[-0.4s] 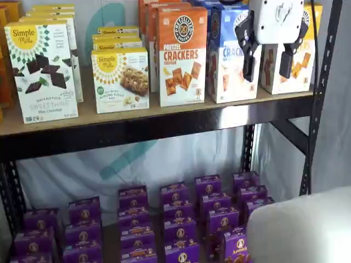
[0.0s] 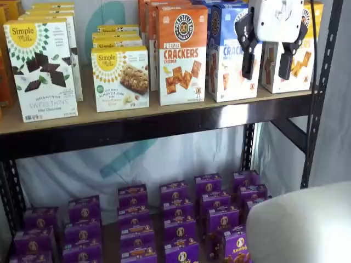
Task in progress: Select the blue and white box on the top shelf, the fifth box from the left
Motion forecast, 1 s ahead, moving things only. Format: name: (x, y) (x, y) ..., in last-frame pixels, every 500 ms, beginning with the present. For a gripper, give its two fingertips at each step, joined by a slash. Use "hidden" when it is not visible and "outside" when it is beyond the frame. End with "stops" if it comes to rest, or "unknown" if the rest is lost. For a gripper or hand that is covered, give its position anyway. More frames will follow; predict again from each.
white gripper with black fingers: (250, 79)/(282, 78) (247, 75)/(279, 70) (240, 53)/(271, 49)

